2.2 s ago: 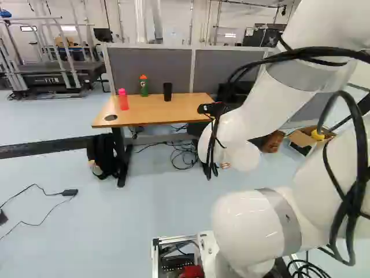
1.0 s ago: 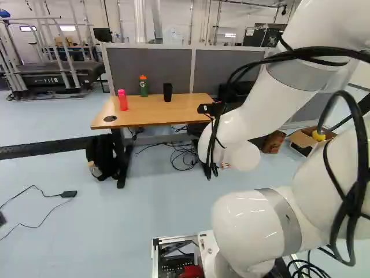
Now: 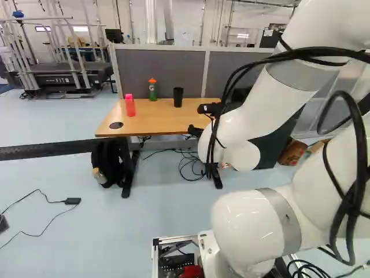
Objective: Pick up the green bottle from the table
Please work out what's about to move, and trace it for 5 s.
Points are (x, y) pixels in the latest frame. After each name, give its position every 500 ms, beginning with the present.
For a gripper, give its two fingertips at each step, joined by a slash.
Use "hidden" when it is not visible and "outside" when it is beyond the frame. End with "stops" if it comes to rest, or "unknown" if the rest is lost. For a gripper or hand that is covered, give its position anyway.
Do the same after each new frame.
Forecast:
green bottle with orange cap: (153, 90) (165, 91) (177, 93) (180, 96) (184, 99) (188, 103) (191, 107) stops
robot's right gripper: (189, 124)/(214, 123) (189, 124)/(214, 123) (189, 124)/(214, 123) (189, 124)/(214, 123) (189, 124)/(214, 123) (189, 124)/(214, 123) (187, 122)/(211, 121) (184, 117)/(207, 116) (182, 113)/(205, 112) (181, 110)/(202, 110) (181, 110)/(201, 110)

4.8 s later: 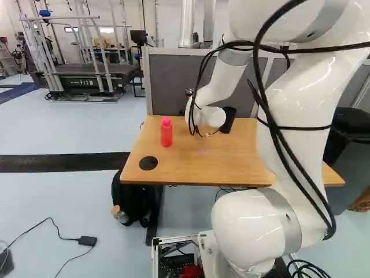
green bottle with orange cap: (191, 107) hidden (191, 107) (191, 107) (191, 107) (191, 103) hidden hidden hidden hidden (200, 103)
robot's right gripper: (181, 110)/(201, 110) (181, 109)/(200, 109) (181, 106)/(199, 106) (181, 104)/(199, 103) (185, 103)/(194, 103) (185, 100)/(194, 100) (186, 96)/(195, 96) (188, 93)/(197, 93) (189, 93)/(199, 93) (191, 96)/(201, 96) (191, 97)/(201, 97)

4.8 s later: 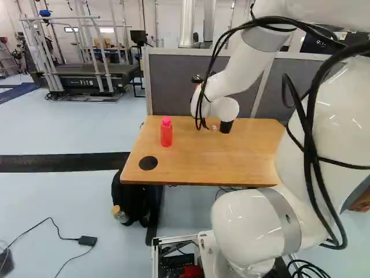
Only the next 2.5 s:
green bottle with orange cap: (200, 101) (201, 106) (202, 111) (203, 122) (205, 132) (206, 135)
robot's right gripper: (191, 97)/(201, 97) (191, 99)/(202, 99) (192, 105)/(203, 105) (194, 114)/(205, 114) (195, 121)/(206, 120) (195, 123)/(206, 123)

